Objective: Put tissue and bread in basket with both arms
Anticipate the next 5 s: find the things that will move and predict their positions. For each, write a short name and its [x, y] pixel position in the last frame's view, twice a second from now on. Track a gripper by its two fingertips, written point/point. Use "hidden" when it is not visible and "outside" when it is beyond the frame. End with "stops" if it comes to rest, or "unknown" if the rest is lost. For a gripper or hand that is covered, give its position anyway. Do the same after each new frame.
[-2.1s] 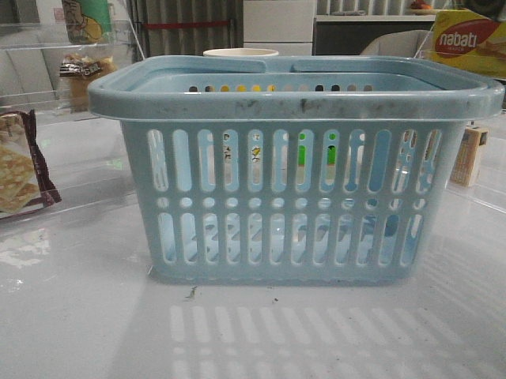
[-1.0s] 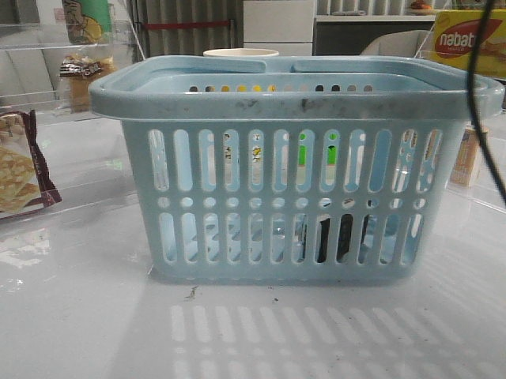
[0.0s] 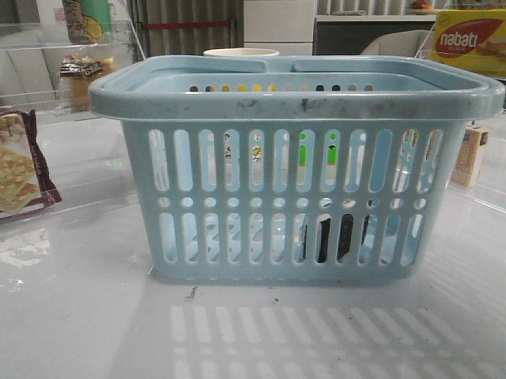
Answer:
bread in clear wrapper: [88, 81] [88, 81] [88, 81] [84, 68] [82, 59] hidden [243, 112] [256, 212] stops
left gripper: outside outside [97, 73]/[39, 66] [98, 46]/[62, 60] [99, 28]/[77, 57] outside [235, 14]/[222, 24] outside outside outside outside

